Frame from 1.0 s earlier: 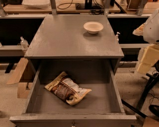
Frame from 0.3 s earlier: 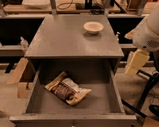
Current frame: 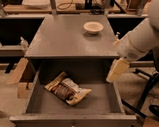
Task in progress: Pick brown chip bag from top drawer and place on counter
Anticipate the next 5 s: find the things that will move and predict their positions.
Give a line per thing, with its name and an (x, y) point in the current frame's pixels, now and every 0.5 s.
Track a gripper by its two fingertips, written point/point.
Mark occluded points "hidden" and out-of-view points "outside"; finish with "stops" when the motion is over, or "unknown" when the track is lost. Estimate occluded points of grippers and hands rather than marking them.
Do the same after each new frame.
robot gripper: (109, 81)/(113, 44) (98, 81)/(104, 47) (94, 82)/(99, 49) (84, 90)/(92, 57) (74, 97)/(84, 65) (67, 103)/(78, 72) (65, 103)/(74, 77) (64, 101)/(73, 81) (64, 98)/(71, 85) (65, 97)/(70, 89) (66, 96)/(69, 90)

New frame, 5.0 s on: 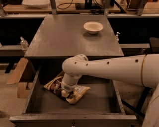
brown chip bag: (67, 88) (67, 88) (67, 90) (71, 88) (69, 83) (66, 71) (63, 51) (56, 28) (59, 15) (70, 15) (72, 14)
robot gripper: (66, 96)/(69, 90) (67, 96)/(70, 89) (69, 94)/(72, 88) (74, 92)/(77, 86) (73, 87)/(76, 81) (71, 75)/(73, 69) (66, 55)/(69, 49) (59, 31)/(61, 25) (59, 18)/(61, 13) (71, 18)/(72, 13) (74, 18)/(75, 13)

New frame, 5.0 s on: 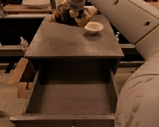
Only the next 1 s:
brown chip bag: (72, 14) (72, 24) (71, 41)
robot gripper: (74, 18)/(75, 13) (73, 22)/(76, 10) (72, 28)/(77, 6)

